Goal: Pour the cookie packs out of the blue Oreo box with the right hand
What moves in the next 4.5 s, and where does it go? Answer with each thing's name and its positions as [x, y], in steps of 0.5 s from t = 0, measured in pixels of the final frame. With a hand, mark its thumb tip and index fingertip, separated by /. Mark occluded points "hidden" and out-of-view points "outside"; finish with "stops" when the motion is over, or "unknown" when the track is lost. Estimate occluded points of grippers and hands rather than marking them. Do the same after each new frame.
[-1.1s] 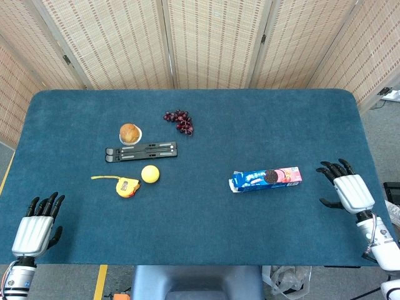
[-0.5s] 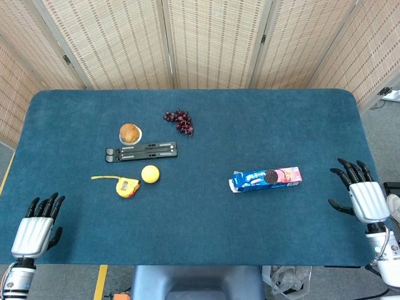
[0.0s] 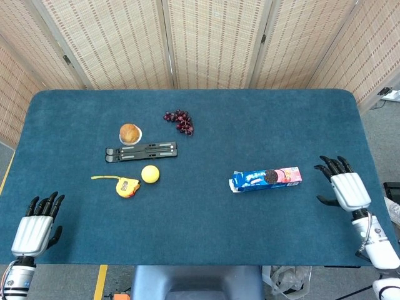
blue and pink Oreo box: [266, 179] [266, 179] [266, 179] [264, 179] [269, 169] [283, 153] [291, 150] [292, 155] [283, 169] [291, 179]
right robot hand: [317, 196]/[314, 167] [302, 193]/[297, 165] [292, 189]/[287, 165] [288, 186]/[285, 166] [292, 178]/[290, 157] [296, 166]/[294, 144] [300, 164]/[300, 140] [303, 167]/[304, 144] [301, 181]/[304, 159] [319, 191]/[323, 149]

